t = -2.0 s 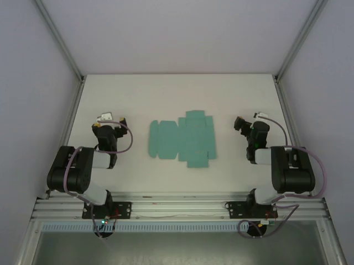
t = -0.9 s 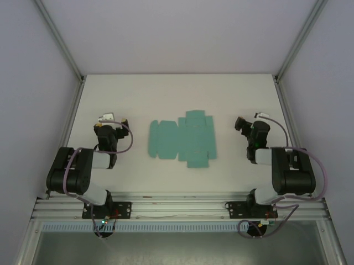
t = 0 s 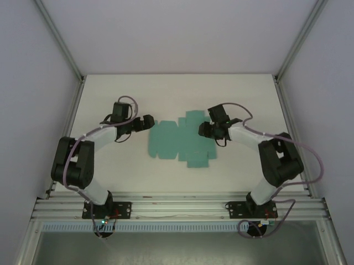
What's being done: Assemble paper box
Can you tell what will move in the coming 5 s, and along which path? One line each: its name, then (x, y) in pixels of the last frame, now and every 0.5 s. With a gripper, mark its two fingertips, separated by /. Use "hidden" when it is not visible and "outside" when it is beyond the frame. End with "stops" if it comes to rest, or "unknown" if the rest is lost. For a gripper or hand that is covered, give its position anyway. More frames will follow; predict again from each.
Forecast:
teal paper box: (184, 139) (184, 136) (184, 133) (185, 119) (188, 105) (185, 107) (185, 135) (186, 145) (183, 146) (179, 147) (176, 148)
robot's left gripper: (139, 124)/(154, 121) (148, 131)/(161, 129) (163, 126)/(164, 125) (167, 111)/(167, 111) (164, 99)/(164, 99) (152, 109)/(157, 109) (119, 122)/(137, 118) (149, 109)/(163, 106) (173, 113)/(183, 111) (175, 124)/(183, 121) (181, 118)/(187, 115)
robot's right gripper: (198, 132)/(205, 132) (196, 132)/(204, 132) (196, 130)/(204, 130) (206, 114)/(219, 114) (214, 118)/(217, 118) (216, 120)/(216, 120) (212, 131)/(212, 131) (202, 126)/(202, 126) (197, 124)/(197, 124) (196, 130)/(196, 130) (193, 131)/(193, 131)

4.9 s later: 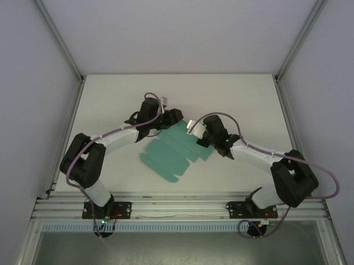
teal paper box: (176, 149) (175, 148) (178, 156) (175, 152) (171, 151) (168, 149) (166, 148) (167, 148) stops
robot's left gripper: (179, 119)/(185, 116) (176, 121)/(185, 118) (129, 139)/(145, 134) (135, 147)/(148, 143) (135, 147)/(147, 145) (145, 143)/(153, 143) (154, 141)/(157, 141) (155, 142)/(160, 141) (128, 140)/(142, 134) (146, 140)/(154, 136) (158, 135)/(158, 135)
robot's right gripper: (194, 131)/(194, 131) (191, 129)/(191, 129) (194, 137)/(195, 137) (192, 133)/(192, 133) (192, 133)/(192, 133) (189, 134)/(189, 134) stops

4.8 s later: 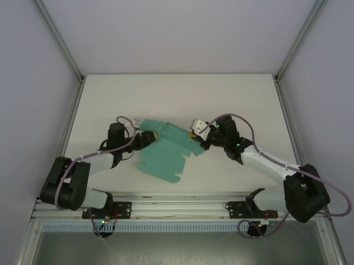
teal paper box: (168, 149) (171, 148) (176, 150) (181, 154) (182, 155) (184, 156) (186, 158) (187, 158) (187, 158) (184, 158) (182, 157)
robot's left gripper: (154, 138)/(158, 136) (160, 134)/(160, 134) (163, 140)/(164, 139) (130, 134)/(145, 125) (143, 131)/(152, 128) (162, 141)/(167, 141) (165, 146)/(171, 148) (166, 142)/(174, 146) (170, 142)/(179, 148) (174, 140)/(179, 143) (176, 135)/(178, 136)
robot's right gripper: (188, 135)/(188, 135) (188, 133)/(188, 133) (188, 138)/(188, 138) (192, 137)/(192, 136) (192, 136)/(192, 136) (194, 137)/(194, 137) (196, 138)/(196, 138) (195, 138)/(194, 138) (194, 141)/(194, 141) (194, 143)/(194, 143) (194, 144)/(194, 144)

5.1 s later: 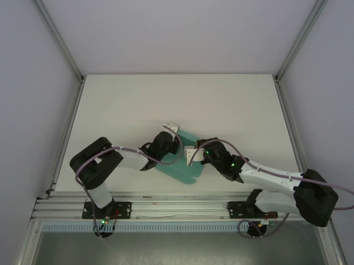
teal paper box: (182, 156) (188, 153) (184, 153) (184, 161) (184, 161) (185, 161) (187, 156) (184, 144) (178, 146) (179, 139) (180, 132)
robot's left gripper: (177, 135)/(178, 135) (176, 132)/(177, 132) (171, 135)/(173, 135) (178, 140)/(179, 140) (182, 140)/(183, 141) (177, 139)/(182, 142) (181, 135)/(182, 136) (172, 126)/(173, 126) (164, 132)/(165, 132) (164, 125)/(165, 125) (161, 121)/(162, 121)
robot's right gripper: (194, 144)/(194, 144) (194, 146)/(194, 146) (195, 151)/(195, 145) (193, 133)/(203, 115) (184, 146)/(190, 134) (182, 147)/(188, 137) (182, 148)/(189, 139) (199, 126)/(216, 113) (200, 131)/(217, 119) (186, 124)/(204, 114) (194, 117)/(216, 112)

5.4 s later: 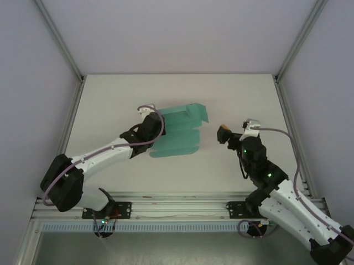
teal paper box: (178, 130) (177, 131) (176, 132) (175, 134) (176, 131) (176, 131) (175, 131) (175, 133) (174, 134) (173, 135) (171, 136)
robot's right gripper: (218, 129)/(240, 126) (204, 130)/(224, 127) (192, 125)/(211, 119) (194, 132)/(211, 127) (198, 132)/(213, 127) (193, 127)/(206, 123) (188, 122)/(191, 122) (191, 124)/(197, 123) (217, 122)/(231, 120) (199, 130)/(205, 123) (187, 128)/(191, 123)

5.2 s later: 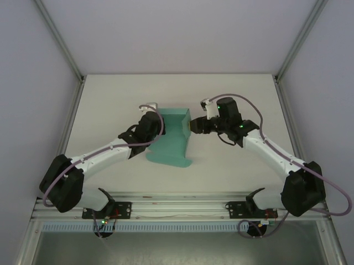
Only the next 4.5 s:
teal paper box: (170, 136) (170, 125) (174, 118) (175, 110) (176, 112) (173, 126) (174, 129) (176, 126) (180, 122) (181, 122)
robot's left gripper: (160, 118)/(161, 118) (152, 114)/(153, 113) (155, 107)/(156, 107) (156, 99)/(157, 98) (158, 98)/(158, 98) (158, 113)/(159, 113) (161, 115)/(161, 115) (159, 115)/(159, 115) (161, 113)/(162, 113) (162, 112)/(163, 112)
robot's right gripper: (187, 127)/(193, 121) (200, 127)/(211, 126) (190, 118)/(195, 118) (191, 114)/(192, 114) (200, 116)/(206, 115) (201, 120)/(212, 113) (184, 123)/(191, 115) (180, 119)/(187, 113) (190, 107)/(191, 106) (190, 107)/(192, 106)

